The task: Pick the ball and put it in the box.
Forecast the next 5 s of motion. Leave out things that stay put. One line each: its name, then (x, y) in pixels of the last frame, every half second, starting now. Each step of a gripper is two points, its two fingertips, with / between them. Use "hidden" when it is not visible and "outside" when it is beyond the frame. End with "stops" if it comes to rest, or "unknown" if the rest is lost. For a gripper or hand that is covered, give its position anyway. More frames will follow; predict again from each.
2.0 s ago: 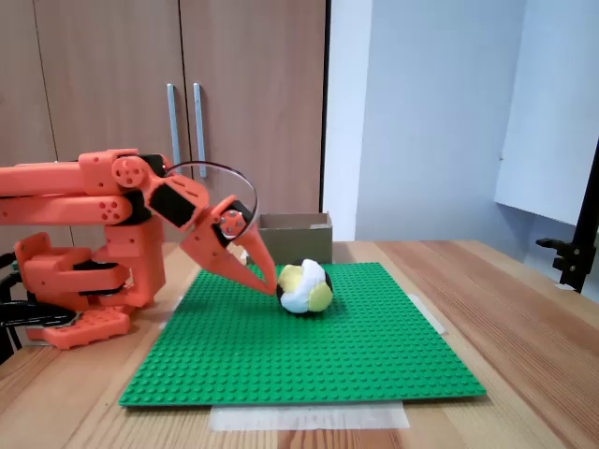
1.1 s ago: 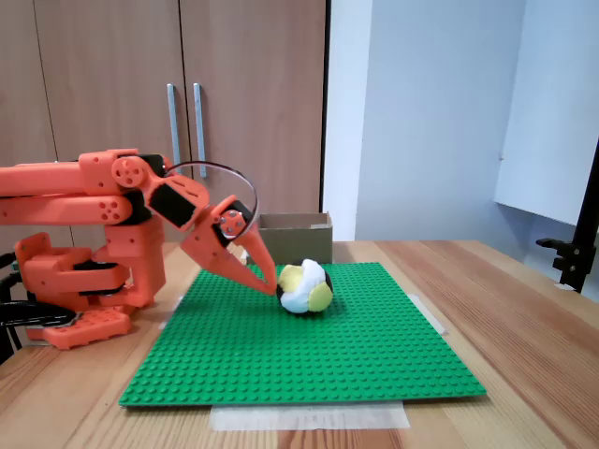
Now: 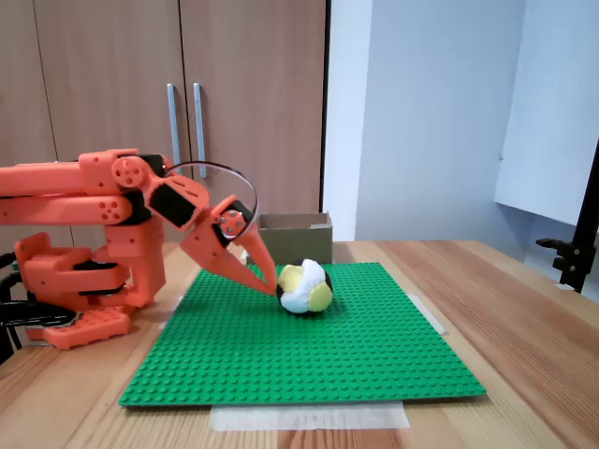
gripper: (269, 311)/(269, 311) (269, 311)/(269, 311) (268, 310)/(268, 310) (273, 284)/(273, 284) (286, 255)/(286, 254) (298, 251)/(306, 249) (293, 263)/(325, 257) (283, 270)/(340, 263) (280, 285)/(337, 281) (287, 287)/(332, 282) (290, 290)/(328, 286)

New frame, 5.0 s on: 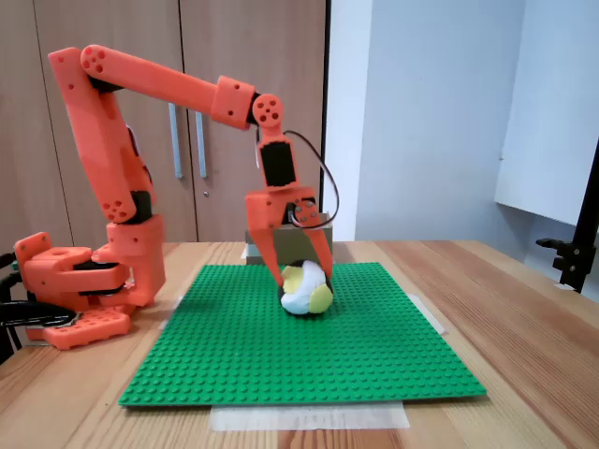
soft multicolored ball: (305, 288) (304, 289) (303, 289) (309, 267) (324, 213) (316, 168) (297, 153) (291, 170) (289, 192) (288, 201) (289, 205)
gripper: (290, 290)/(328, 286) (292, 294)/(320, 289) (296, 292)/(300, 292) (303, 278)/(307, 277) (327, 215)/(330, 213) (317, 162)/(319, 161) (294, 150)/(296, 148) (288, 173)/(290, 171) (288, 192)/(290, 190) (286, 199)/(288, 198) (286, 200)/(291, 195)

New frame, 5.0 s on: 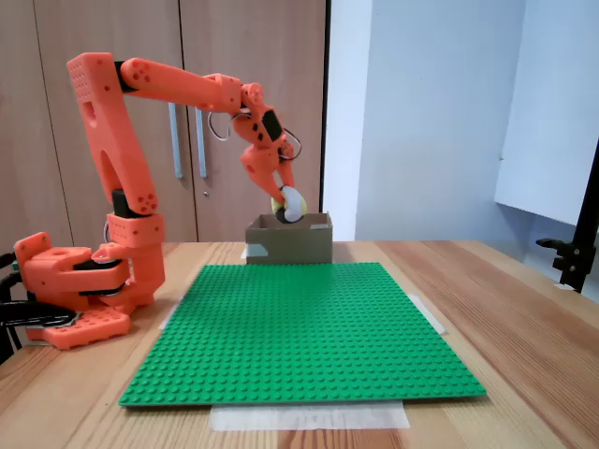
soft multicolored ball: (289, 205) (291, 239) stops
gripper: (286, 200)/(291, 195) (285, 197)/(293, 189) (288, 188)/(292, 182) (304, 186)/(304, 186) (307, 203)/(307, 203) (294, 232)/(294, 232) (286, 261)/(286, 261) (280, 280)/(280, 280) (278, 290)/(278, 290) (273, 306)/(273, 306) (273, 306)/(273, 306)

